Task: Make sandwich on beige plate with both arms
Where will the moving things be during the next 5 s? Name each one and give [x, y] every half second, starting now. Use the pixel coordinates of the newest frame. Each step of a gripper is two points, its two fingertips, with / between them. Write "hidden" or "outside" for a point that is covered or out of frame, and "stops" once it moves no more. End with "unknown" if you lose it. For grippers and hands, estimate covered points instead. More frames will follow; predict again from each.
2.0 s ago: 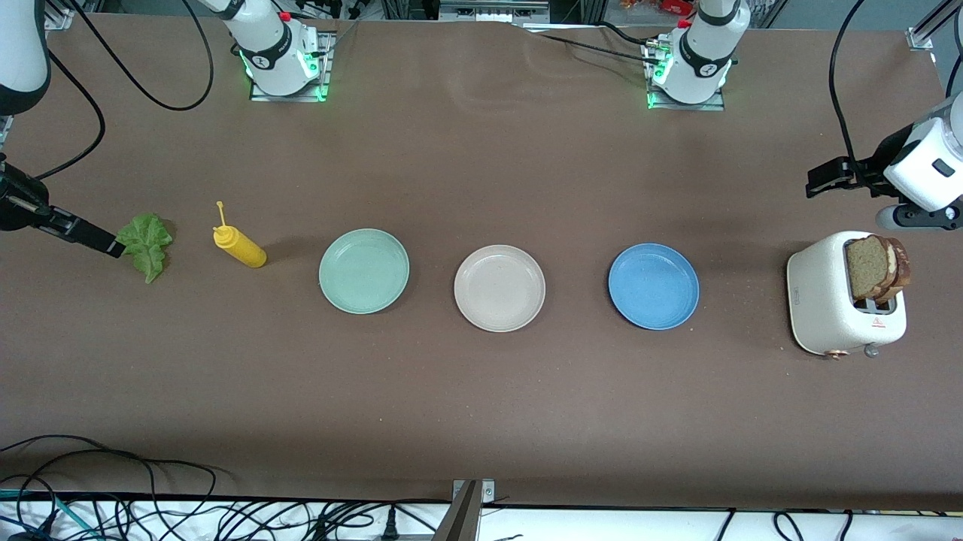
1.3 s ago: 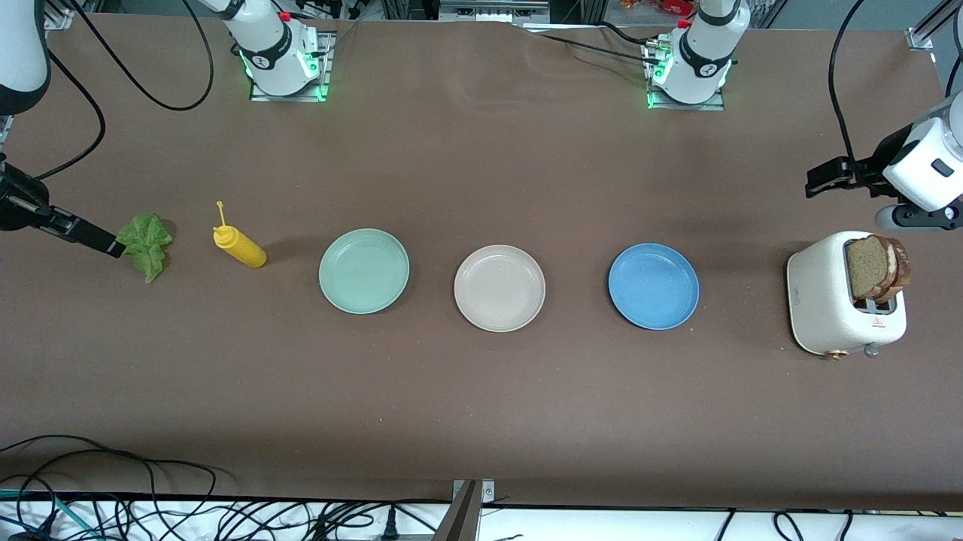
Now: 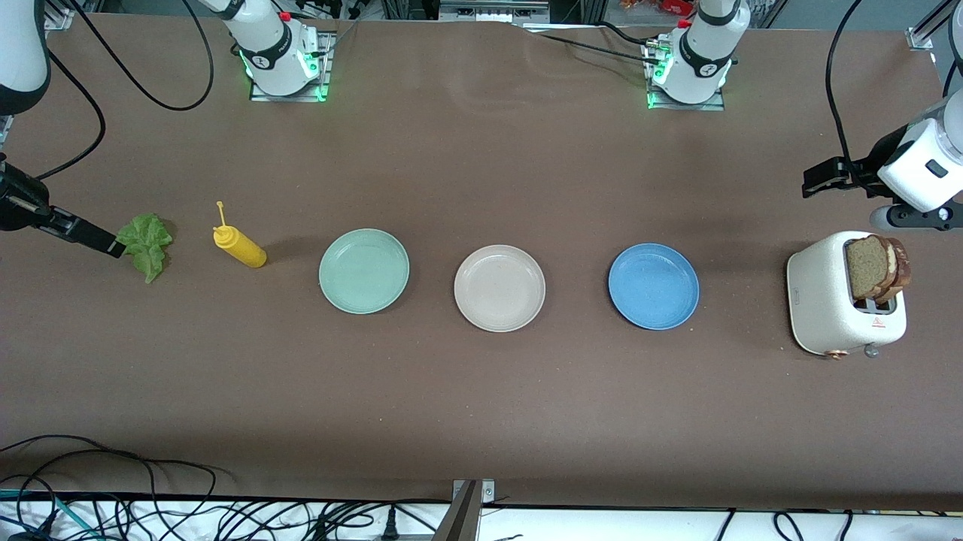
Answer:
robot's left gripper: [806, 191]/[865, 191] [806, 191]/[865, 191] [803, 194]/[860, 194] [801, 205]/[857, 204] [832, 223]/[887, 220] [842, 241]/[896, 242] [840, 264]/[892, 266] [844, 264]/[896, 268] [846, 271]/[895, 274] [842, 273]/[886, 275] [845, 274]/[869, 275]

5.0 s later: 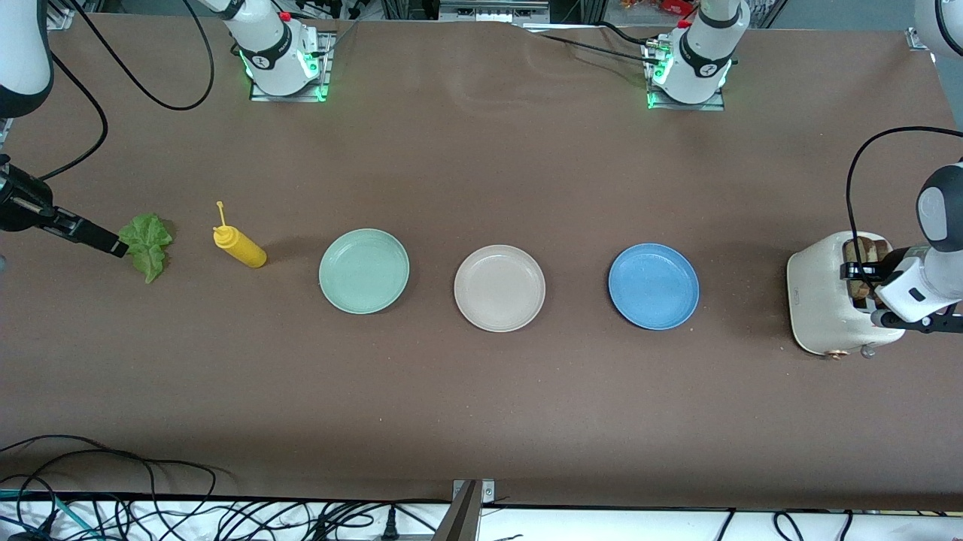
light brown bread slice: [859, 267] [861, 268] [871, 269] [854, 274] [741, 270] [628, 261] [540, 256] [496, 268] [488, 273] stops
robot's left gripper: [844, 274]/[871, 276] [854, 275]/[861, 275] [877, 272]/[885, 273] [864, 274]/[870, 275] [754, 275]/[759, 276] [612, 266]/[616, 267] [539, 259]/[542, 260] [504, 277]/[507, 277] [497, 279]/[500, 279] [496, 279]/[500, 279] [495, 281]/[512, 280]
robot's right gripper: [77, 234]/[122, 251] [77, 233]/[122, 251] [78, 233]/[123, 251] [78, 233]/[123, 251] [79, 233]/[123, 251] [80, 233]/[124, 251] [67, 226]/[111, 245] [54, 227]/[99, 246] [79, 237]/[121, 251] [90, 237]/[132, 243] [101, 247]/[142, 246]

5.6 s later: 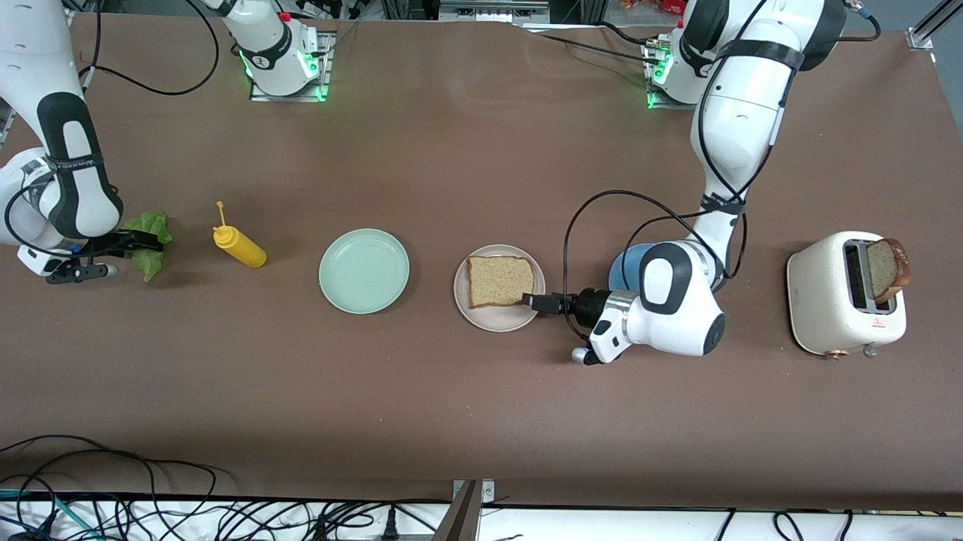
green lettuce leaf: [146, 243] [138, 239] [124, 241] [131, 239] [221, 251] [350, 286] [458, 307] [500, 293] [508, 281] stops
robot's left gripper: [523, 297]/[549, 297] [587, 298]/[618, 302] [684, 300]/[723, 305] [761, 289]/[812, 294] [808, 270]/[865, 272] [827, 268]/[885, 267] stops
robot's right gripper: [123, 252]/[158, 247] [137, 252]/[148, 250] [123, 254]/[126, 253] [117, 250]/[120, 251] [212, 266]/[214, 268] [336, 307]/[336, 310] [438, 323]/[439, 326] [485, 304]/[485, 306] [488, 289]/[489, 292] [485, 280]/[487, 302] [400, 251]/[412, 296]

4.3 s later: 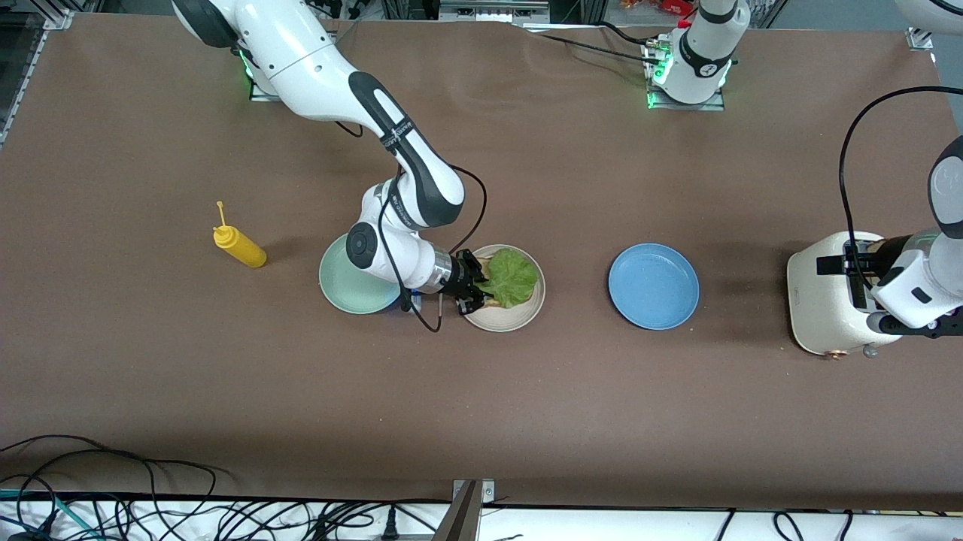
robot's right gripper: [488, 285]/[489, 295] [455, 264]/[461, 306] [309, 228]/[333, 269] [168, 211]/[206, 231] [129, 237]/[166, 223] [147, 261]/[169, 224] [163, 254]/[178, 214] [190, 248]/[205, 210] [221, 261]/[237, 224] [225, 267]/[241, 231] [237, 270]/[252, 237]

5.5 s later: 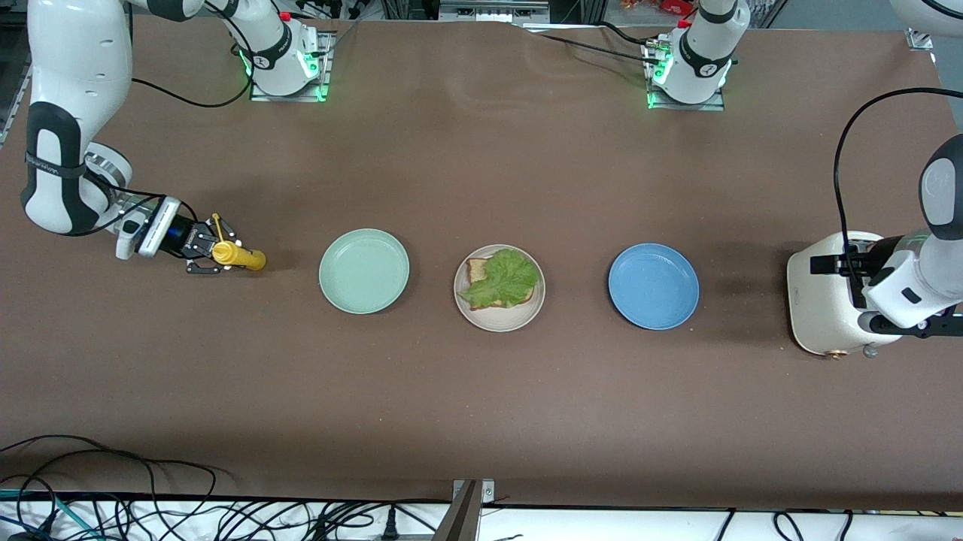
yellow mustard bottle: [238, 255] [277, 265] [316, 275] [355, 279] [392, 268] [407, 263] [419, 259] [384, 267] [280, 269] [219, 264] [203, 254]
robot's left gripper: [816, 266]/[873, 266] [815, 266]/[872, 266] [814, 265]/[871, 266] [814, 265]/[871, 266] [813, 265]/[871, 266] [813, 265]/[871, 266] [813, 265]/[871, 266] [813, 265]/[871, 266] [842, 261]/[902, 260] [893, 279]/[953, 282] [882, 278]/[932, 280]
robot's right gripper: [246, 267]/[252, 253] [249, 292]/[252, 285] [291, 293]/[292, 291] [342, 278]/[343, 276] [387, 272]/[388, 270] [411, 258]/[412, 256] [409, 262]/[410, 260] [382, 272]/[383, 270] [277, 273]/[278, 270] [209, 268]/[210, 265] [216, 247]/[217, 244]

